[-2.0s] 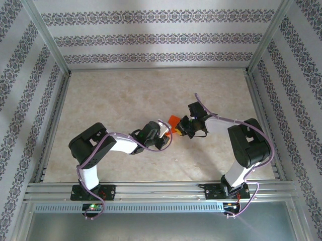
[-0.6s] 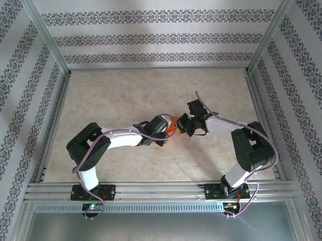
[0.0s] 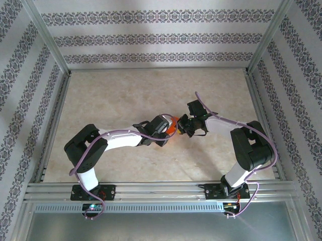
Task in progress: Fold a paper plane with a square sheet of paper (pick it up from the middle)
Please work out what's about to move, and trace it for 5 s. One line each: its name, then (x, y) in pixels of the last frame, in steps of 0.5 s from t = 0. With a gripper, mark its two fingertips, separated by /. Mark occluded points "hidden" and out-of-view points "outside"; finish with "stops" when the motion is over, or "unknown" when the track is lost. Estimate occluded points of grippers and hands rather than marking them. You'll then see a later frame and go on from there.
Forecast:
robot's left gripper: (161, 134)/(166, 138) (162, 135)/(165, 138) (163, 138)/(164, 139) (163, 140)/(163, 140) (165, 141)/(165, 141) (164, 139)/(164, 139) stops
robot's right gripper: (175, 129)/(175, 129) (175, 130)/(175, 130) (174, 130)/(176, 132) (177, 122)/(183, 130) (184, 120)/(191, 128) (185, 121)/(192, 130) (182, 122)/(188, 128) (171, 130)/(175, 132) (164, 128)/(166, 130) stops

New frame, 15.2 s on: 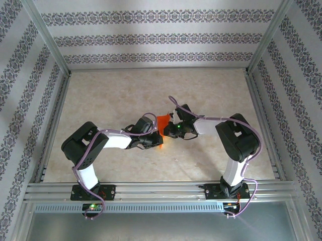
robot's right gripper: (164, 135)/(164, 135) (162, 135)/(163, 135) (162, 135)/(163, 135) (162, 135)/(163, 135) (163, 135)/(163, 135) (163, 135)/(163, 135) (163, 134)/(163, 134) (163, 134)/(163, 134) (167, 125)/(169, 125) (165, 124)/(166, 125) (163, 124)/(165, 125)

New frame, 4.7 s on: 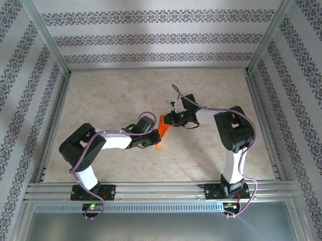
robot's left gripper: (159, 139)/(159, 139) (159, 139)/(159, 139) (160, 137)/(160, 137) (161, 132)/(161, 132) (160, 132)/(160, 132) (160, 132)/(160, 132) (160, 132)/(160, 132) (160, 133)/(160, 133) (160, 132)/(160, 132) (158, 140)/(158, 140) (158, 142)/(158, 142)
robot's right gripper: (163, 122)/(165, 123) (163, 124)/(165, 125) (163, 125)/(165, 125) (163, 124)/(165, 125) (168, 115)/(170, 115) (166, 120)/(168, 120) (172, 113)/(174, 114) (168, 116)/(169, 116) (166, 125)/(167, 125) (166, 125)/(167, 125) (158, 130)/(159, 130)

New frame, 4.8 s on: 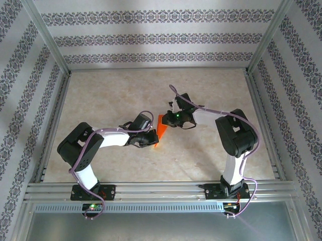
orange folded paper: (162, 127) (163, 127) (163, 127) (163, 127) (163, 127) (163, 127) (162, 128) (149, 121) (144, 120) (149, 125) (154, 127)
robot's left gripper: (158, 142)/(158, 142) (158, 141)/(158, 141) (157, 141)/(157, 141) (145, 125)/(155, 123) (116, 127)/(131, 121) (117, 130)/(132, 125) (117, 131)/(132, 125) (116, 130)/(130, 123) (119, 121)/(129, 112) (127, 125)/(137, 116) (140, 130)/(146, 125)
robot's right gripper: (162, 123)/(163, 124) (159, 133)/(160, 134) (177, 111)/(178, 112) (181, 110)/(187, 112) (163, 121)/(175, 123) (161, 124)/(170, 127) (167, 126)/(170, 127) (161, 120)/(162, 120) (149, 114)/(149, 114) (157, 125)/(157, 125) (160, 125)/(160, 125)

